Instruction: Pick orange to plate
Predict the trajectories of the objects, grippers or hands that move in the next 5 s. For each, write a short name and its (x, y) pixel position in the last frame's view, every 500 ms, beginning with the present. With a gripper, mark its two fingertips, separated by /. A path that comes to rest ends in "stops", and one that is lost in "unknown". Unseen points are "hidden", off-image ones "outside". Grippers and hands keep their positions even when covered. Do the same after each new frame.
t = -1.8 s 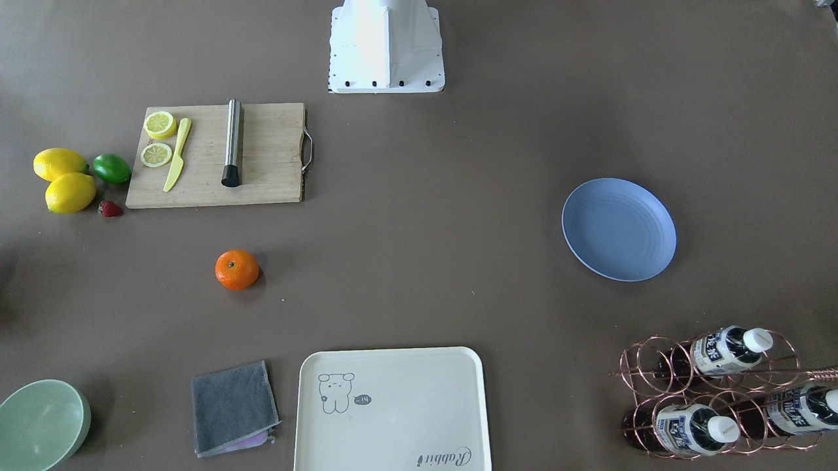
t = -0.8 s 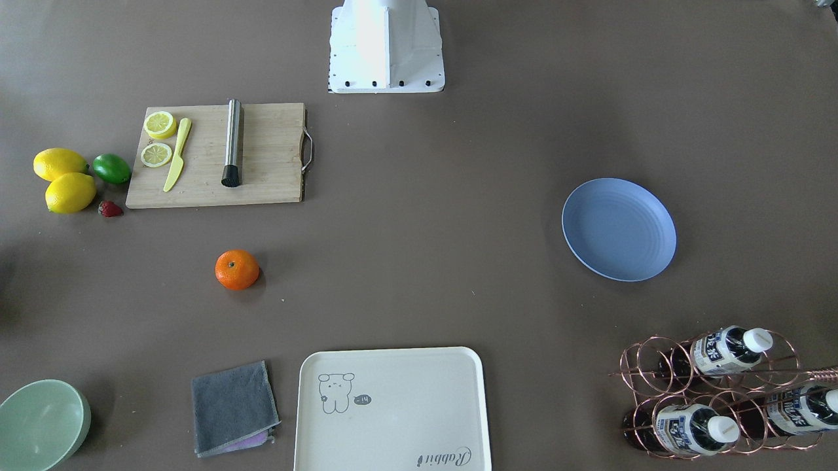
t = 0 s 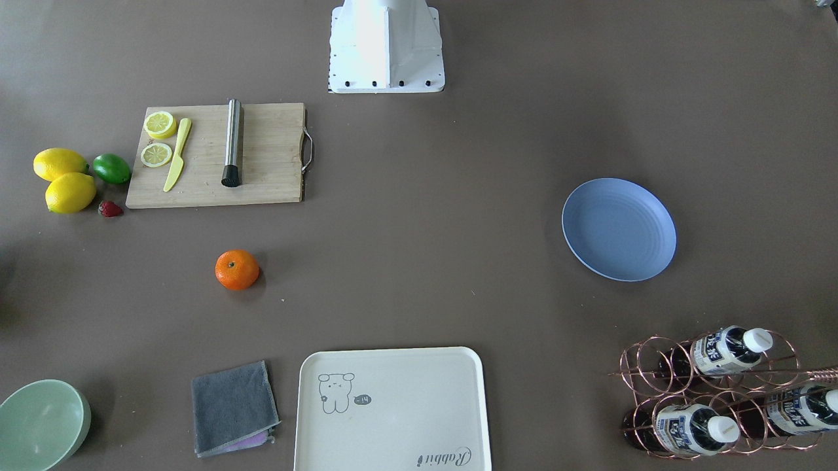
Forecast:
robot's left gripper: outside outside outside outside outside outside outside/(826, 199) (777, 225)/(737, 211) (685, 224)/(651, 217) (679, 221)/(645, 215) (674, 220)/(641, 215)

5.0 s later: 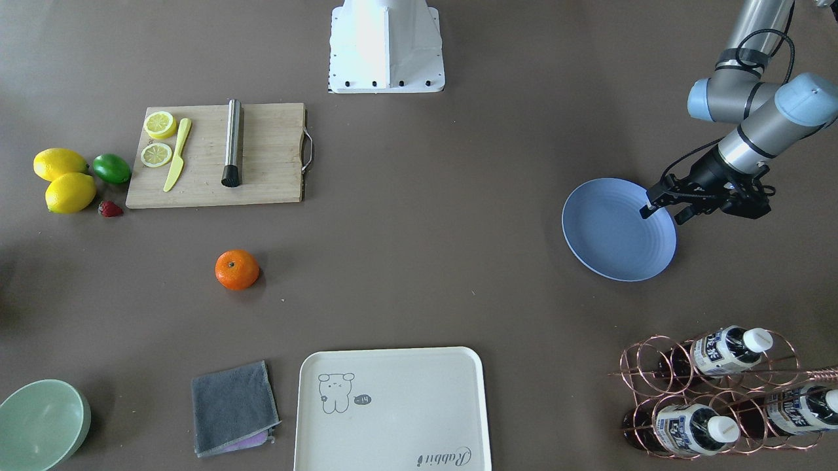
blue plate: (618, 229) (618, 229) (614, 223) (607, 214) (591, 210) (560, 217) (506, 216) (442, 212) (390, 209) stops
robot's left gripper: (674, 220)/(640, 214) (666, 218)/(635, 212) (657, 214)/(642, 210) (651, 207)/(650, 207) (644, 209)/(643, 209) (616, 211)/(614, 211) (562, 227)/(561, 227) (483, 219)/(481, 218) (444, 203)/(443, 203) stops
robot's right gripper: outside outside outside outside outside outside outside (99, 248)/(41, 248) (170, 256)/(117, 256) (208, 264)/(157, 263) (239, 265)/(189, 264)

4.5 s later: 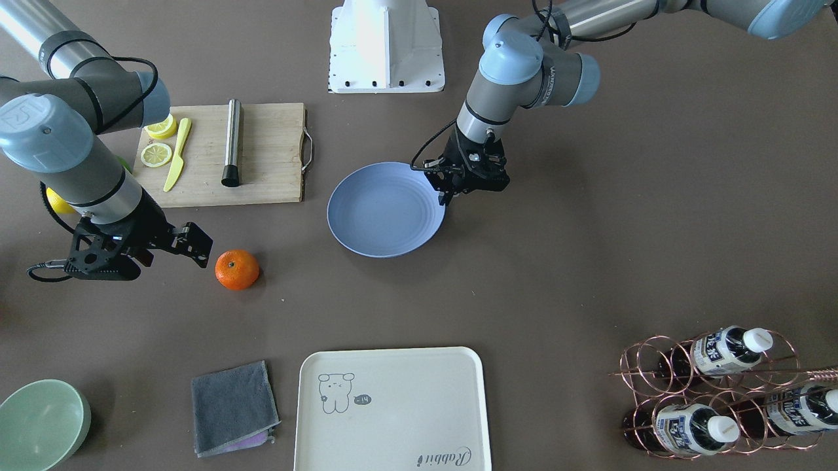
orange: (237, 270) (237, 270) (237, 270) (237, 270) (236, 271) (234, 272) (284, 246) (336, 225) (379, 208) (384, 210) (389, 211)
robot's left gripper: (442, 203)/(440, 203) (445, 203)/(443, 203) (444, 202)/(443, 202) (457, 205)/(439, 203) (471, 202)/(429, 198) (478, 202)/(436, 198) (545, 216)/(499, 209) (670, 215)/(620, 204) (759, 205)/(707, 194) (795, 205)/(741, 194) (796, 203)/(744, 191)
robot's right gripper: (205, 264)/(154, 263) (238, 264)/(188, 263) (250, 271)/(201, 270) (260, 272)/(212, 272) (261, 275)/(220, 273) (259, 274)/(220, 272) (303, 250)/(264, 249) (367, 220)/(329, 220) (402, 211)/(365, 212) (410, 214)/(372, 215) (409, 210)/(362, 209)

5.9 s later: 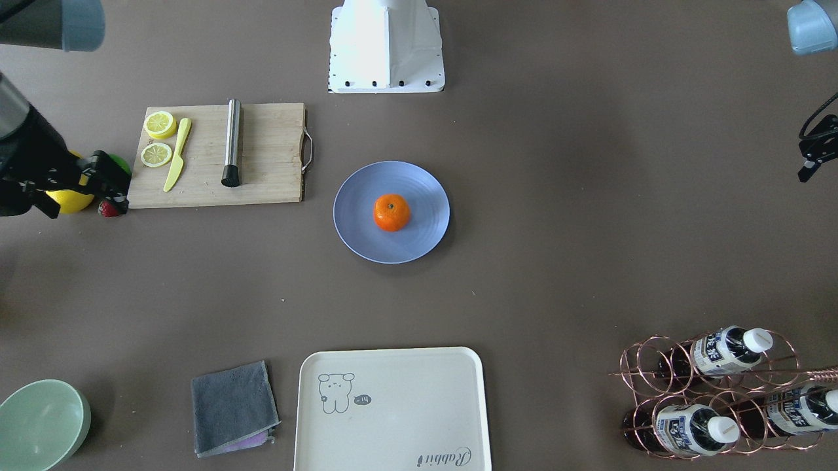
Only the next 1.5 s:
robot's left gripper: outside/(800, 180) outside stops
robot's right gripper: (128, 209)/(64, 213) outside outside outside

